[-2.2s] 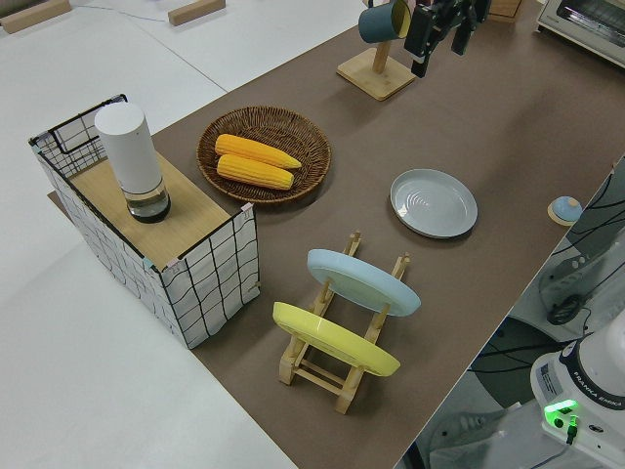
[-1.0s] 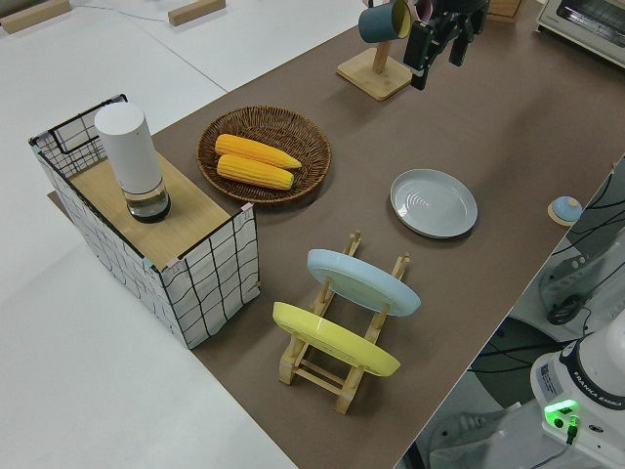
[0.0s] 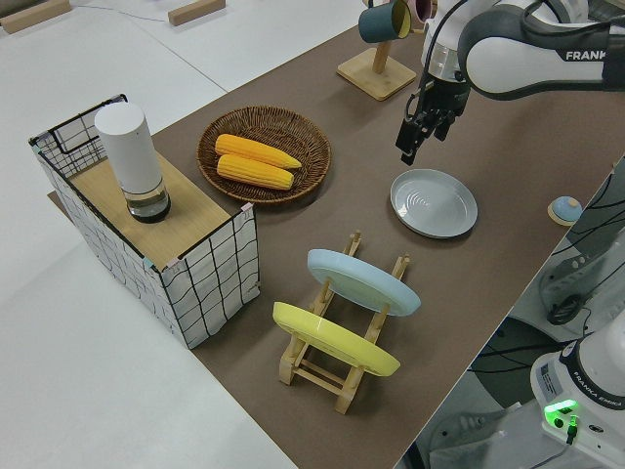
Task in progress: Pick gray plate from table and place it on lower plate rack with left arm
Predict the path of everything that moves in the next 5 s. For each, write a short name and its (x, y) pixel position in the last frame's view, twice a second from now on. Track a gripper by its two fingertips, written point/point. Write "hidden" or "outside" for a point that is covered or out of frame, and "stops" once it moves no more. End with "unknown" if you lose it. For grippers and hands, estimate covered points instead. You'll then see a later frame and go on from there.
gray plate: (434, 203) (434, 203) (434, 203) (434, 202) (436, 198) (437, 194) (436, 193) (437, 187) (444, 171) (455, 146) (466, 121)
black robot gripper: (406, 163)/(439, 139) (402, 197)/(433, 174) (396, 214)/(426, 191) (394, 218)/(420, 199) (398, 217)/(413, 206) (401, 217)/(406, 212) (402, 215)/(406, 210) (409, 204)/(413, 199) (417, 183)/(421, 178) (427, 156)/(430, 150) (436, 128)/(440, 123)

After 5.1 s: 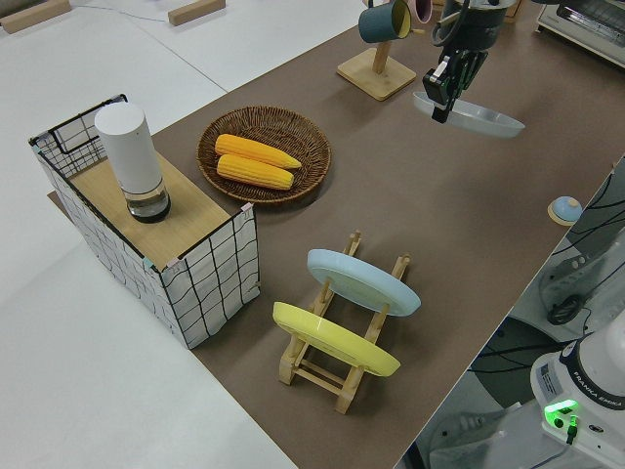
gray plate: (469, 114) (451, 121) (434, 128) (421, 149) (408, 172) (395, 195) (392, 212) (389, 229) (387, 235) stops
black robot gripper: (438, 121)/(442, 115) (428, 119)/(431, 113) (417, 117)/(420, 112) (410, 134)/(414, 130) (404, 155)/(408, 151) (399, 175)/(403, 172) (397, 195)/(401, 191) (396, 214)/(400, 210) (396, 223)/(400, 218) (397, 228)/(401, 224) (406, 204)/(411, 199)

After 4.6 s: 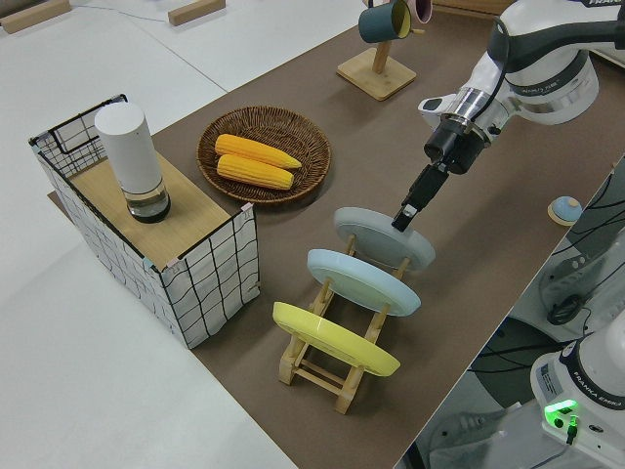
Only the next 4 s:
black robot gripper: (397, 230)/(401, 225) (408, 198)/(413, 192) (418, 166)/(425, 160) (429, 135)/(438, 128) (440, 105)/(457, 95) (452, 76)/(476, 61) (456, 55)/(487, 38) (440, 59)/(473, 42) (423, 63)/(460, 45)

